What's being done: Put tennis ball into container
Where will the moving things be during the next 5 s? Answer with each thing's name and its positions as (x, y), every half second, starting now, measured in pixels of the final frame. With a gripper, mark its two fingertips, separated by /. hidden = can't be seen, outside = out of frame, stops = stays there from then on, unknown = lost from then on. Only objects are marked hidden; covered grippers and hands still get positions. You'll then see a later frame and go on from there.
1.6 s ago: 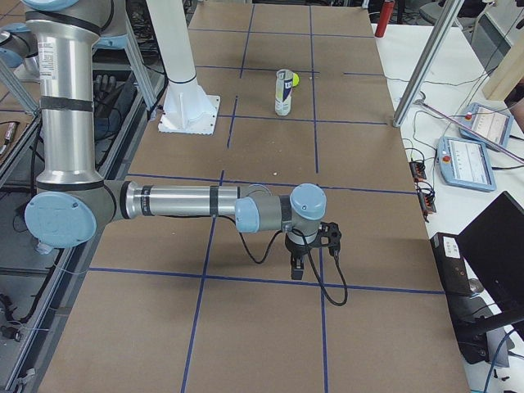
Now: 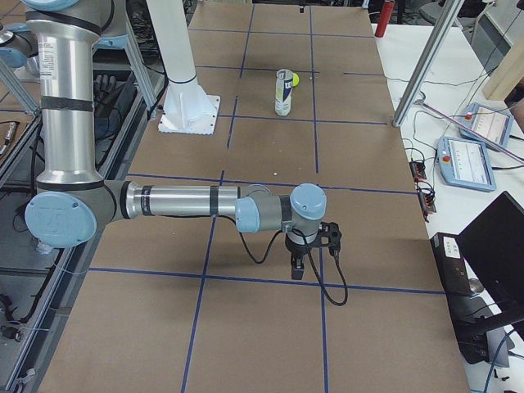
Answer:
yellow tennis ball: (293, 79) (293, 79) (293, 79) (293, 79) (293, 79) (293, 79) (293, 79) (294, 78) (291, 73) (288, 65) (284, 59)
robot's left gripper: (300, 11)/(299, 16) (300, 38)/(303, 43) (294, 59)/(300, 65) (289, 70)/(295, 77) (286, 75)/(292, 84) (285, 78)/(291, 87) (288, 79)/(294, 88) (290, 80)/(294, 87) (293, 61)/(298, 66) (288, 52)/(296, 55) (281, 62)/(289, 66)

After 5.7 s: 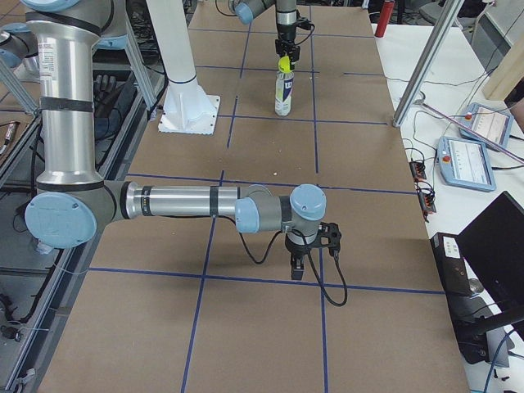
yellow tennis ball: (286, 64) (285, 73) (284, 79) stops
robot's left gripper: (282, 67)/(290, 71) (281, 67)/(290, 72) (281, 64)/(292, 70) (304, 37)/(309, 44) outside/(313, 5) outside outside outside outside outside outside

